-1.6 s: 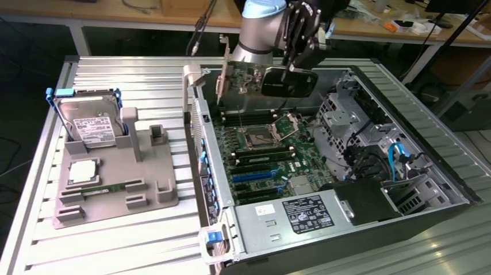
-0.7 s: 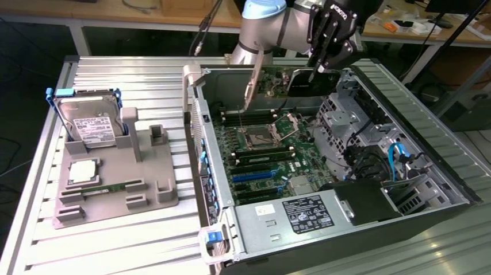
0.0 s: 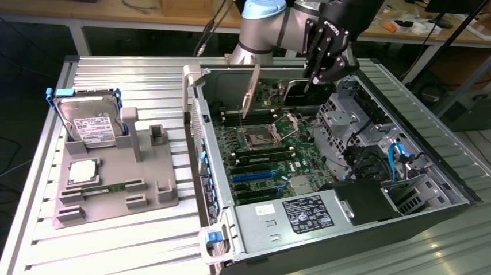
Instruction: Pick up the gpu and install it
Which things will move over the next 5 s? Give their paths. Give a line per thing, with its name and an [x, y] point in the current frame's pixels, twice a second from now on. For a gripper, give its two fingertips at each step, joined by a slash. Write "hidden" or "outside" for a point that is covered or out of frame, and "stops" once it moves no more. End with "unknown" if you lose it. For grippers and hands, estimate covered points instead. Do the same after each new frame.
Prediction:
graphics card with black cooler: [288, 92] [287, 97] [285, 101] [282, 104] [280, 107] [278, 110] [277, 114] [276, 119] [278, 128] [278, 135] [276, 140]
gripper: [305, 84]/[309, 90] [303, 88]/[307, 95] [302, 92]/[306, 99] [300, 96]/[304, 103] [299, 100]/[302, 106] [294, 103]/[297, 109] [292, 105]/[295, 112] [293, 111]/[296, 118] [294, 120]/[298, 127] [295, 125]/[298, 133] [290, 129]/[293, 137]

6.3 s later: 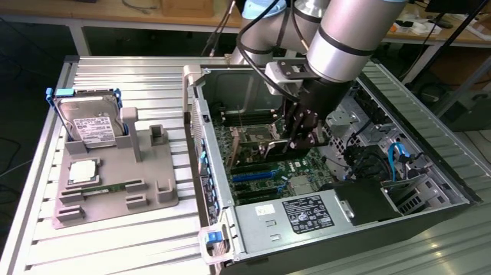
graphics card with black cooler: [270, 151] [267, 155] [264, 159] [262, 161] [261, 163] [260, 164] stops
gripper: [285, 142]/[288, 150] [281, 146]/[284, 154] [278, 150]/[281, 157] [274, 153]/[277, 160] [272, 156]/[275, 163] [272, 156]/[275, 163] [272, 156]/[275, 163] [271, 157]/[274, 165] stops

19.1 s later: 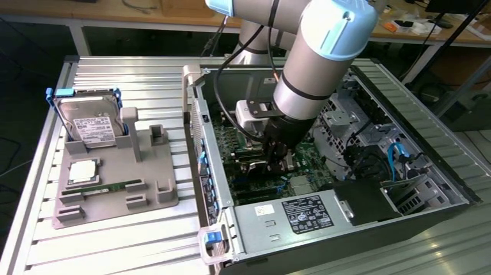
gripper: [263, 164]/[265, 171] [262, 163]/[265, 172] [261, 160]/[267, 175] [262, 158]/[267, 174] [263, 153]/[269, 169] [264, 152]/[269, 167] [265, 157]/[267, 163] [266, 160]/[266, 160] stops

